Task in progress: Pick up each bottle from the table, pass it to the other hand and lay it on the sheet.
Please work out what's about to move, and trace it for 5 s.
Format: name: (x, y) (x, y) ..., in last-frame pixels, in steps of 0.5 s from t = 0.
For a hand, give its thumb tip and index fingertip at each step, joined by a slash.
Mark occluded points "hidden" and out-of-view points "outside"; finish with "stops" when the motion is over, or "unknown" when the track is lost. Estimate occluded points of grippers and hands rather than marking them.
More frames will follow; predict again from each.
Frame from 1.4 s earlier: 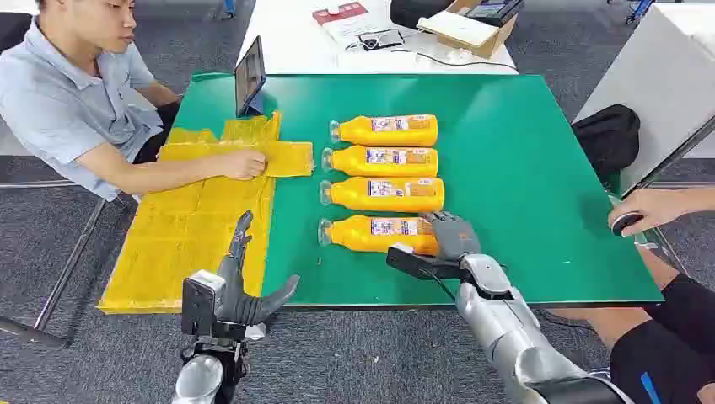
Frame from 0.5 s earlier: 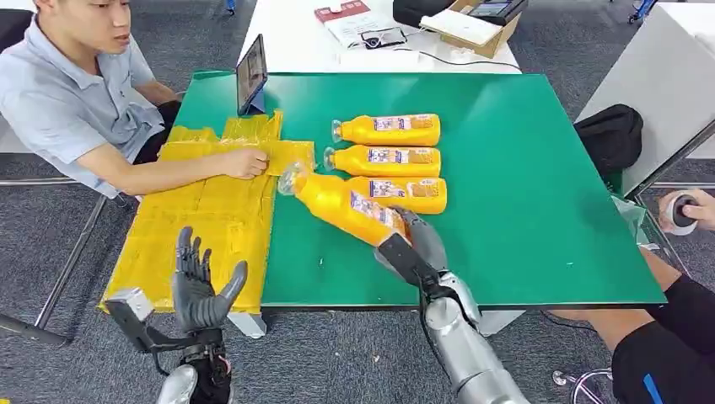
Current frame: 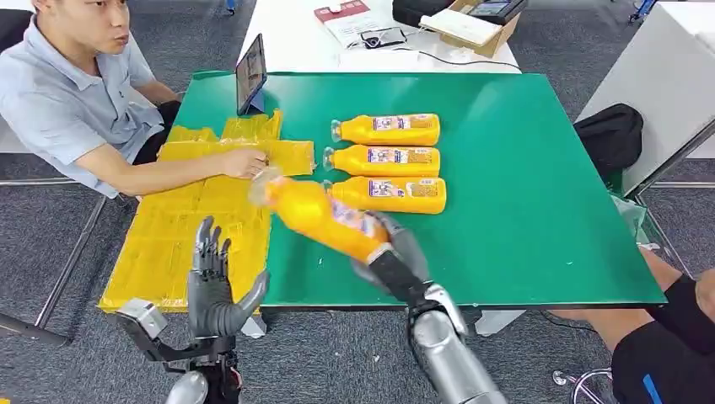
orange detergent bottle: (326, 219) (287, 236) (247, 254) (214, 262) (190, 256) (210, 243) (209, 246) (212, 244) stops
orange detergent bottle: (385, 194) (385, 194) (385, 194) (385, 194) (385, 194) (385, 194) (385, 194) (385, 194) (385, 194) (391, 212) (390, 229)
black and white computer mouse: hidden hidden hidden hidden (659, 376) (624, 335) (645, 320) (674, 273) (703, 225) (676, 206) (651, 211)
left robot hand: (266, 271)/(228, 240) (265, 274)/(240, 242) (263, 277)/(252, 243) (253, 272)/(249, 243) (230, 256)/(223, 241) (223, 267)/(204, 223) (229, 263)/(217, 223) (247, 265)/(235, 213) (265, 266)/(254, 203) (249, 242)/(212, 186) (233, 235)/(181, 187)
right robot hand: (353, 262)/(370, 213) (325, 285)/(334, 228) (296, 309)/(298, 242) (285, 327)/(280, 256) (299, 339)/(286, 269) (356, 301)/(359, 234) (357, 300)/(356, 237) (359, 301)/(358, 240) (361, 302)/(360, 243) (365, 287)/(377, 227) (387, 250)/(409, 194)
left person's right hand: (265, 155)/(267, 163) (264, 155)/(267, 163) (264, 155)/(266, 163) (264, 155)/(266, 163) (265, 155)/(267, 163) (264, 155)/(266, 163) (265, 155)/(267, 163) (282, 154)/(287, 166) (299, 153)/(306, 170) (323, 190)/(330, 207) (329, 209)/(334, 224)
right person's hand: (709, 307)/(699, 289) outside outside outside (664, 365)/(636, 375) (616, 323)/(599, 333) (665, 314)/(617, 316) (682, 272)/(651, 266) (699, 231)/(686, 216) (673, 216)/(656, 200) (651, 222)/(628, 206)

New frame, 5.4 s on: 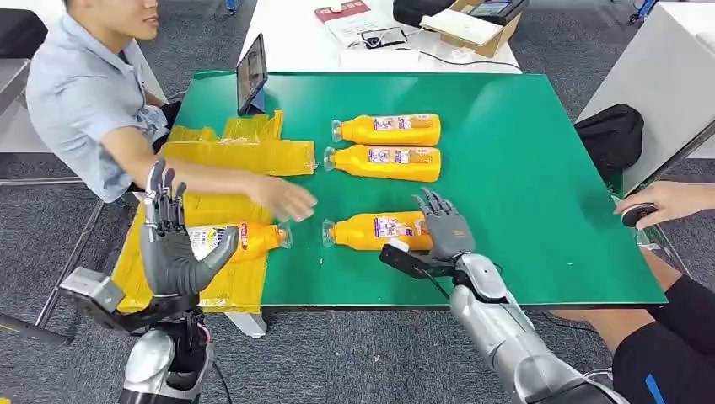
orange detergent bottle: (217, 242) (206, 209) (223, 127) stops
orange detergent bottle: (390, 231) (390, 227) (389, 224) (369, 220) (370, 167) (322, 209) (274, 251) (240, 273) (238, 260) (244, 237) (239, 225)
black and white computer mouse: (638, 214) (624, 218) (636, 225) (699, 208) hidden hidden hidden hidden hidden hidden (633, 386)
left robot hand: (235, 228)/(183, 183) (240, 223)/(197, 184) (242, 222)/(201, 184) (242, 224)/(204, 187) (304, 291)/(269, 227) (298, 291)/(272, 230) (292, 290)/(274, 233) (282, 286)/(273, 240) (276, 271)/(261, 241) (273, 252)/(243, 219) (263, 244)/(236, 199)
right robot hand: (393, 246)/(414, 196) (397, 242)/(421, 200) (404, 244)/(422, 208) (398, 252)/(409, 210) (372, 221)/(403, 181) (338, 259)/(354, 209) (304, 297)/(304, 237) (286, 325)/(278, 254) (281, 348)/(273, 269) (277, 355)/(271, 275) (293, 328)/(286, 253)
left person's right hand: (304, 195)/(315, 205) (238, 196)/(252, 214) (248, 110)/(269, 117) (250, 119)/(260, 131) (260, 155)/(263, 164) stops
right person's hand: (638, 225)/(617, 211) (621, 230)/(607, 217) (635, 237)/(618, 224) (690, 213)/(675, 217) (706, 285)/(692, 266) outside outside outside outside outside (647, 368)/(621, 381)

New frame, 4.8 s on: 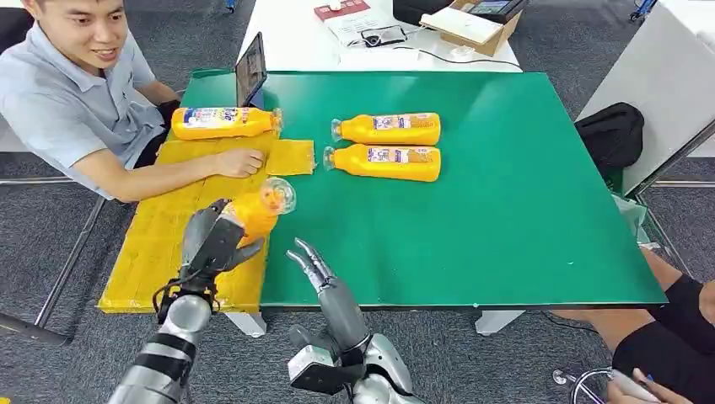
orange detergent bottle: (240, 223) (236, 227) (232, 231) (231, 233) (231, 233) (231, 233) (231, 233) (231, 233) (229, 228) (219, 182) (215, 154)
orange detergent bottle: (384, 162) (384, 162) (384, 162) (384, 162) (384, 162) (384, 162) (388, 199) (392, 227) stops
black and white computer mouse: (633, 386) hidden hidden hidden hidden (694, 218) (680, 227) (658, 226) (637, 220) (629, 228) (624, 232)
left robot hand: (263, 242)/(231, 201) (263, 247)/(243, 197) (263, 251)/(255, 193) (269, 233)/(252, 169) (232, 215)/(206, 171) (185, 217)/(159, 188) (183, 222)/(154, 190) (195, 222)/(164, 188) (201, 221)/(169, 186) (204, 222)/(172, 188) (207, 223)/(177, 191)
right robot hand: (294, 329)/(288, 253) (292, 326)/(284, 251) (290, 324)/(279, 250) (288, 324)/(276, 250) (295, 342)/(291, 260) (340, 323)/(345, 246) (376, 284)/(383, 217) (383, 270)/(391, 207) (388, 262)/(400, 204) (397, 250)/(417, 203) (401, 250)/(420, 208)
left person's right hand: (260, 155)/(263, 163) (261, 155)/(263, 163) (261, 155)/(263, 163) (262, 155)/(264, 163) (264, 155)/(266, 163) (309, 148)/(308, 163) (338, 182)/(335, 199) (323, 207)/(323, 228) (283, 206)/(291, 229) (245, 167)/(262, 178) (232, 161)/(240, 170)
left person's left hand: outside outside outside outside outside (177, 76)/(183, 69) (184, 83)/(193, 78) (188, 88)/(199, 84) (188, 88)/(199, 85) (188, 88)/(199, 85) outside
right person's hand: (637, 373)/(610, 386) (663, 360)/(637, 373) (689, 348)/(664, 359) outside outside (704, 228)/(670, 212) (693, 238)/(659, 222) (668, 237)/(637, 222) (641, 231)/(615, 217) (631, 240)/(610, 226) (625, 245)/(607, 231)

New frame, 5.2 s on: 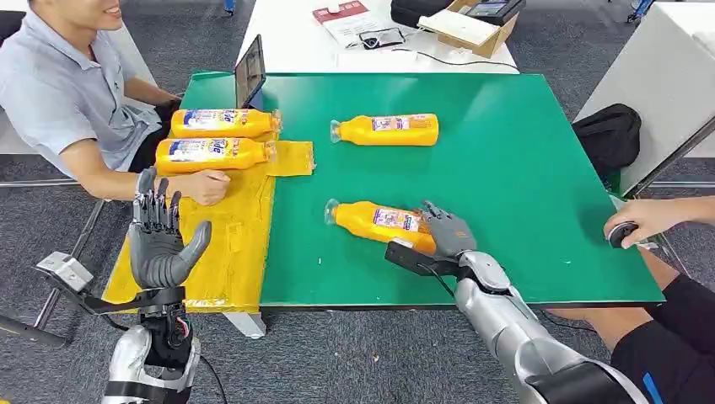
orange detergent bottle: (390, 227) (385, 223) (378, 214) (356, 200) (304, 233) (252, 267) (252, 271) (259, 275) (231, 219) (224, 224) (225, 231)
black and white computer mouse: (622, 233) (651, 222) (674, 213) hidden hidden hidden hidden hidden hidden hidden hidden
left robot hand: (208, 222)/(179, 192) (211, 227)/(183, 198) (220, 236)/(193, 207) (250, 259)/(224, 226) (269, 274)/(246, 216) (288, 289)/(269, 206) (284, 294)/(275, 235) (293, 295)/(281, 238) (260, 233)/(221, 193) (251, 242)/(229, 199) (253, 250)/(241, 202)
right robot hand: (402, 250)/(419, 210) (403, 251)/(415, 212) (401, 250)/(409, 209) (378, 246)/(392, 199) (337, 276)/(346, 220) (295, 307)/(299, 242) (294, 314)/(293, 248) (294, 330)/(292, 244) (345, 268)/(398, 186) (379, 260)/(410, 179) (391, 257)/(408, 179)
left person's right hand: (226, 175)/(228, 184) (228, 174)/(230, 183) (232, 173)/(234, 182) (238, 172)/(240, 181) (239, 172)/(241, 181) (239, 173)/(241, 181) (239, 173)/(241, 181) (238, 173)/(240, 181) (238, 173)/(241, 181) (224, 166)/(227, 172) (215, 164)/(219, 169)
right person's hand: (623, 246)/(606, 231) (656, 229)/(632, 223) (687, 223)/(660, 221) (706, 251)/(688, 240) outside outside outside outside outside outside (709, 269)/(692, 264)

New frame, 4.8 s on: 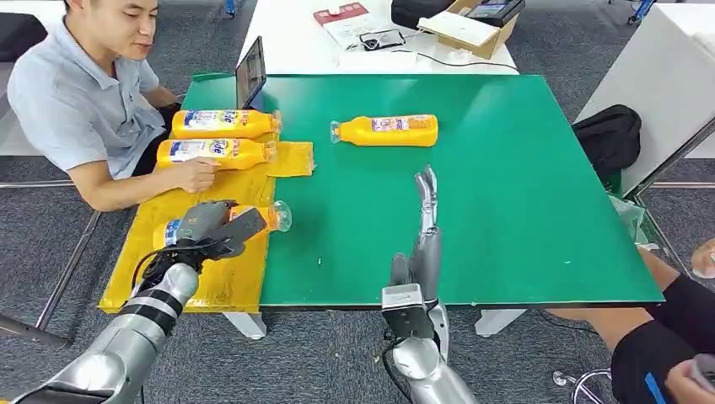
orange detergent bottle: (219, 228) (235, 237) (253, 249) (266, 263) (266, 263) (266, 263) (254, 255) (225, 220) (207, 186) stops
orange detergent bottle: (388, 129) (388, 129) (388, 129) (389, 129) (398, 158) (409, 213) (412, 228) (412, 227) (412, 226) (401, 224) (372, 218)
black and white computer mouse: hidden hidden hidden hidden (690, 210) (665, 220) (652, 223) (650, 212) (648, 220) (649, 224) hidden
left robot hand: (245, 247)/(234, 202) (265, 256)/(253, 203) (289, 273)/(277, 209) (292, 280)/(284, 217) (251, 246)/(236, 203) (230, 238)/(208, 201) (229, 234)/(204, 201) (234, 237)/(206, 207) (238, 241)/(210, 211) (252, 251)/(222, 214) (277, 273)/(248, 220)
right robot hand: (399, 256)/(418, 175) (378, 260)/(394, 185) (355, 264)/(374, 193) (333, 271)/(371, 200) (359, 271)/(383, 206) (396, 261)/(406, 204) (393, 253)/(413, 203) (395, 245)/(419, 200) (405, 243)/(427, 202) (400, 246)/(417, 209) (375, 248)/(393, 206)
left person's right hand: (216, 162)/(219, 167) (214, 167)/(218, 172) (235, 158)/(239, 164) (320, 122)/(323, 133) (353, 155)/(352, 174) (354, 200)/(355, 225) (322, 215)/(327, 241) (261, 207)/(271, 228) (216, 195)/(225, 210) (185, 226)/(187, 238) (192, 223)/(194, 235)
right person's hand: (709, 268)/(694, 262) (708, 272)/(690, 266) (707, 268)/(689, 262) (709, 239)/(690, 225) (695, 223)/(669, 205) (667, 232)/(642, 216) (650, 235)/(630, 217) (646, 224)/(632, 206) (647, 233)/(634, 215) (658, 247)/(644, 227) (680, 270)/(664, 247)

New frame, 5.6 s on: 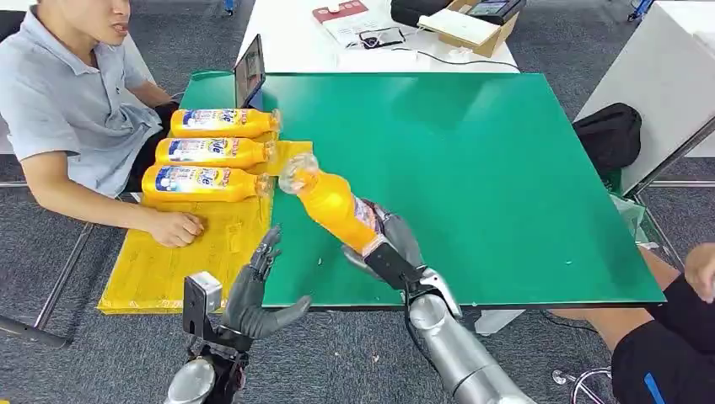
orange detergent bottle: (337, 210) (289, 258) (266, 262) (253, 250) (243, 239) (230, 229) (216, 219) (206, 216) (209, 229) (220, 241) (222, 243)
black and white computer mouse: hidden hidden hidden hidden hidden hidden hidden (653, 375) (689, 365) hidden hidden
left robot hand: (308, 299)/(278, 228) (310, 292)/(277, 218) (303, 279)/(282, 222) (292, 262)/(274, 226) (281, 242)/(262, 220) (264, 237)/(244, 208) (246, 235)/(226, 194) (234, 237)/(214, 189) (249, 246)/(233, 199) (280, 250)/(264, 197) (294, 247)/(269, 182)
right robot hand: (345, 250)/(364, 202) (314, 291)/(310, 239) (300, 303)/(287, 243) (282, 304)/(277, 235) (261, 319)/(275, 231) (251, 323)/(272, 232) (244, 323)/(269, 233) (239, 325)/(266, 234) (240, 325)/(265, 234) (244, 323)/(271, 232) (248, 319)/(278, 228)
left person's right hand: (200, 220)/(202, 230) (200, 221)/(202, 230) (197, 223)/(199, 233) (191, 228)/(192, 238) (190, 226)/(190, 236) (169, 230)/(171, 241) (144, 235)/(146, 248) (128, 237)/(131, 252) stops
right person's hand: (707, 297)/(688, 271) (710, 325)/(699, 302) outside outside outside outside outside (666, 377)/(628, 380) (702, 360)/(674, 362) (709, 345)/(694, 356) outside

